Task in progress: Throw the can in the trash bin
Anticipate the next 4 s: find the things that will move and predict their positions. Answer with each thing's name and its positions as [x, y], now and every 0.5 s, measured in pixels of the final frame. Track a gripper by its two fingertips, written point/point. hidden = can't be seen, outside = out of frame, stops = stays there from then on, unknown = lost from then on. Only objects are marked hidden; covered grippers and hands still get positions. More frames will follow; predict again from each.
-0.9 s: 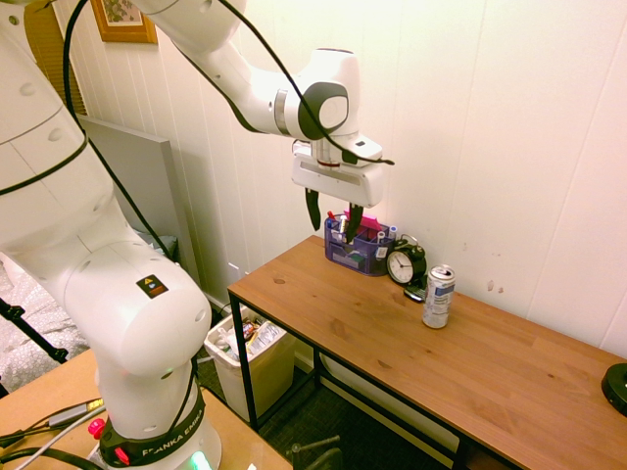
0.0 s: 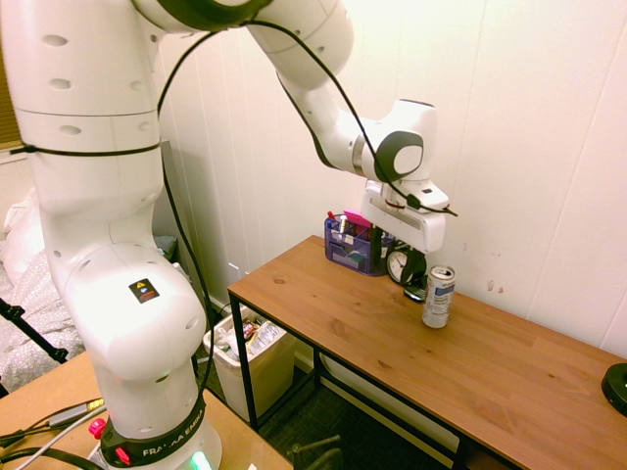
silver and blue drink can: [438, 297] [438, 297] [438, 296] [437, 295] [435, 291] [387, 266] [283, 207] [230, 189] [232, 195]
gripper: [403, 279]/[378, 262] [433, 289]/[411, 271] [449, 299]/[430, 280] [446, 295]/[429, 279] [439, 290]/[430, 281] [394, 265]/[384, 255] [262, 184]/[251, 177] [234, 185]/[223, 181] [235, 182]/[225, 178]

